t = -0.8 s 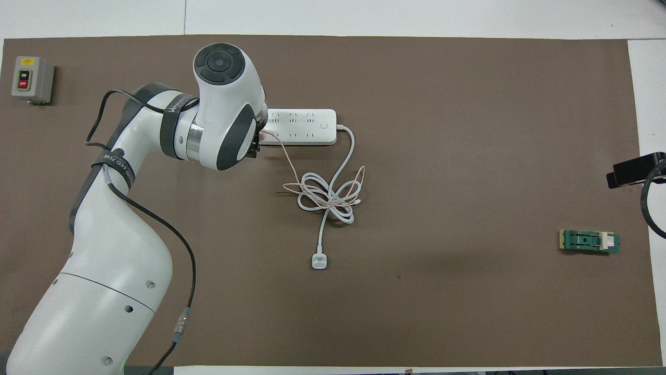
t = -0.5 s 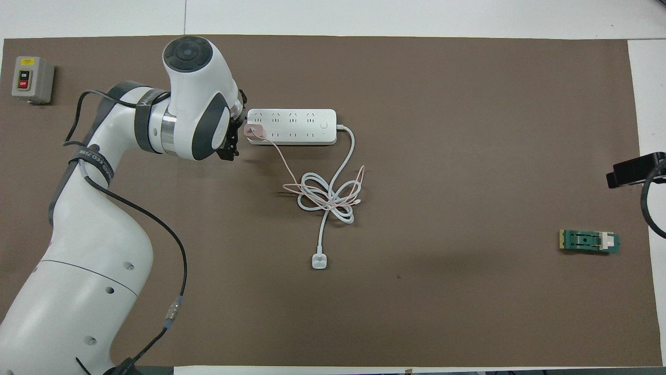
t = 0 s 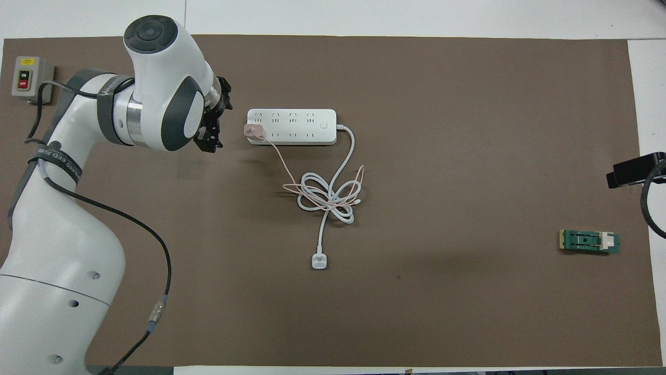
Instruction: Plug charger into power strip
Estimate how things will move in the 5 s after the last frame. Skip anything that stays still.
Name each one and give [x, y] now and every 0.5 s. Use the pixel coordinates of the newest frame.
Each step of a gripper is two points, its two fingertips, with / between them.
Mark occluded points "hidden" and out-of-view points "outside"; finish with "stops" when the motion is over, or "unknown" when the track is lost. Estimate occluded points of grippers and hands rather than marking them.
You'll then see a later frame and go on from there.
robot's left gripper: [226, 108]/[217, 143] [179, 94]/[158, 133] [116, 101]/[75, 132] [33, 127]/outside [19, 165]/outside [42, 172]/outside [66, 172]/[13, 176] [67, 167]/[16, 174] [70, 166]/[18, 174] [63, 162]/[10, 171] [64, 162]/[12, 170]
robot's right gripper: outside/[614, 180] outside/[613, 180] outside/[612, 180] outside/[613, 180] outside/[613, 180] outside/[614, 180] outside/[619, 180] outside/[624, 180] stops

